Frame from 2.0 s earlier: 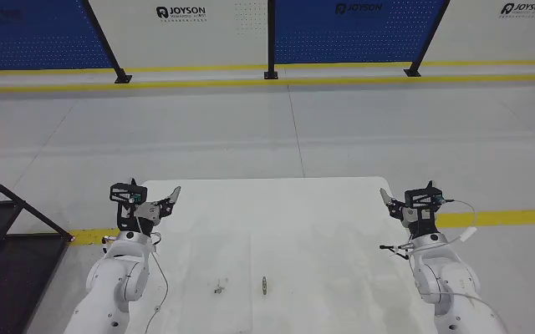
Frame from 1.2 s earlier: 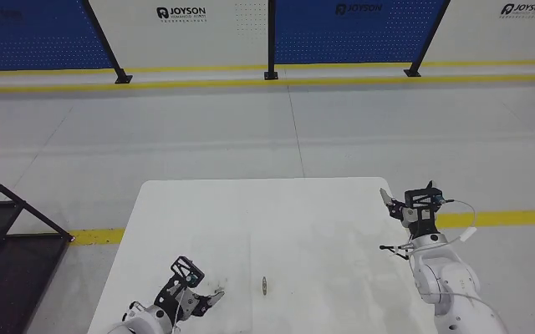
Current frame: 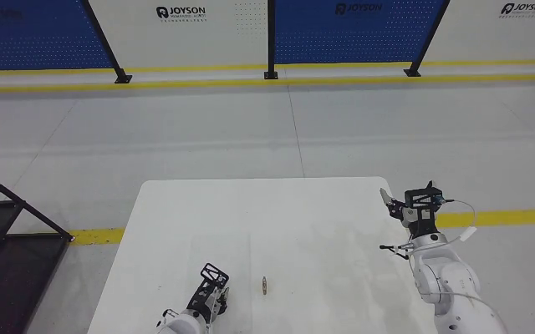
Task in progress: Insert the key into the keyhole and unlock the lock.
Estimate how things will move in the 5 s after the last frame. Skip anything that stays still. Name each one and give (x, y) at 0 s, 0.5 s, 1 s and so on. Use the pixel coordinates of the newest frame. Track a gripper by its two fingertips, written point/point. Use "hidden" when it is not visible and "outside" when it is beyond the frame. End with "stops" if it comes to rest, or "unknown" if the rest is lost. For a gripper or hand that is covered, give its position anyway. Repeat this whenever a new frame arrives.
small silver key: (221, 291) hidden hidden (205, 268) (203, 268) (201, 267) (201, 267) (201, 267) (204, 263) (211, 253) (219, 244)
brass padlock: (264, 286) (264, 286) (264, 286) (264, 286) (264, 286) (264, 286) (264, 286) (265, 285) (268, 279) (277, 266) (285, 253)
robot's left gripper: (214, 281)/(230, 291) (221, 282)/(222, 283) (219, 274)/(219, 274) (206, 262)/(206, 262) (200, 261)/(201, 261) (200, 261)/(201, 261) (200, 261)/(201, 261) (200, 261)/(201, 261) (200, 261)/(201, 261) (201, 261)/(201, 261) (214, 236)/(214, 236)
robot's right gripper: (379, 192)/(433, 186) (379, 191)/(433, 186) (379, 191)/(433, 186) (370, 199)/(421, 189) (290, 278)/(328, 241) (263, 322)/(295, 275) (255, 305)/(287, 267) (251, 300)/(278, 270) (262, 283)/(262, 282) (271, 253)/(271, 252) (286, 245)/(286, 244)

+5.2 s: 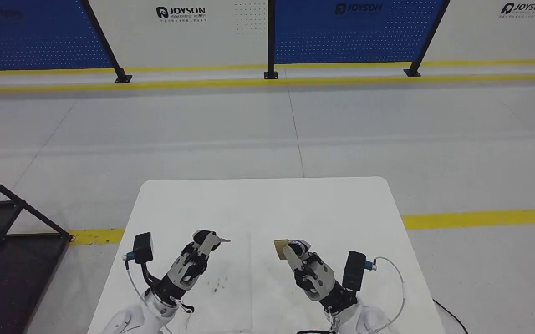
small silver key: (222, 240) (224, 245) (227, 251) (235, 252) (246, 249) (255, 247) (256, 247) (258, 247) (259, 249) (259, 252) (258, 254)
brass padlock: (288, 248) (284, 247) (280, 246) (278, 245) (278, 245) (278, 245) (277, 246) (273, 246) stops
robot's left gripper: (215, 232)/(215, 233) (214, 229)/(214, 229) (208, 241)/(208, 241) (232, 248)/(232, 248) (241, 242)/(241, 242) (244, 240)/(244, 240) (245, 240)/(245, 240) (249, 241)/(249, 241) (248, 235)/(248, 249) (242, 241)/(240, 272) (252, 245)/(252, 257)
robot's right gripper: (285, 245)/(286, 244) (285, 243)/(286, 242) (281, 240)/(281, 240) (275, 240)/(275, 240) (275, 240)/(275, 240) (275, 240)/(275, 240) (274, 240)/(274, 239) (269, 242)/(269, 241) stops

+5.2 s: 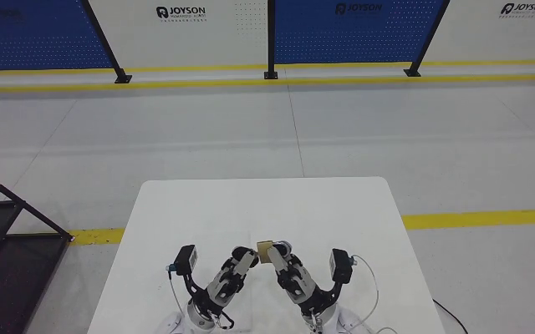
small silver key: (258, 255) (257, 256) (260, 258) (262, 261) (260, 261) (260, 263) (259, 263) (258, 264) (256, 266) (245, 277) (229, 291)
brass padlock: (272, 250) (271, 252) (273, 254) (274, 254) (273, 254) (273, 255) (272, 255) (271, 255) (269, 258) (255, 268) (234, 281)
robot's left gripper: (252, 249)/(252, 253) (252, 252)/(252, 253) (256, 255)/(257, 255) (260, 262)/(260, 262) (259, 261)/(259, 262) (261, 265)/(262, 266) (262, 267)/(262, 268) (261, 269)/(262, 270) (219, 249)/(261, 287) (181, 241)/(221, 293) (160, 240)/(202, 282)
robot's right gripper: (269, 246)/(269, 246) (267, 248)/(267, 248) (269, 250)/(269, 250) (270, 250)/(270, 249) (269, 250)/(269, 249) (269, 250)/(269, 249) (268, 250)/(268, 250) (267, 251)/(267, 251) (269, 250)/(270, 249) (255, 262)/(255, 261) (224, 287)/(224, 286)

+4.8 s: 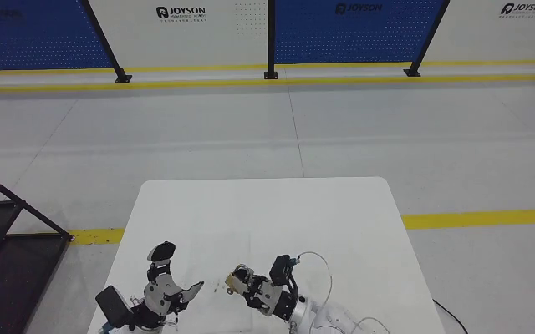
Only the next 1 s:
brass padlock: (237, 280) (230, 282) (222, 285)
robot's left gripper: (164, 242)/(203, 288) (150, 237)/(196, 273) (150, 237)/(196, 273)
robot's right gripper: (232, 278)/(233, 277) (219, 287)/(220, 286) (207, 300)/(228, 279)

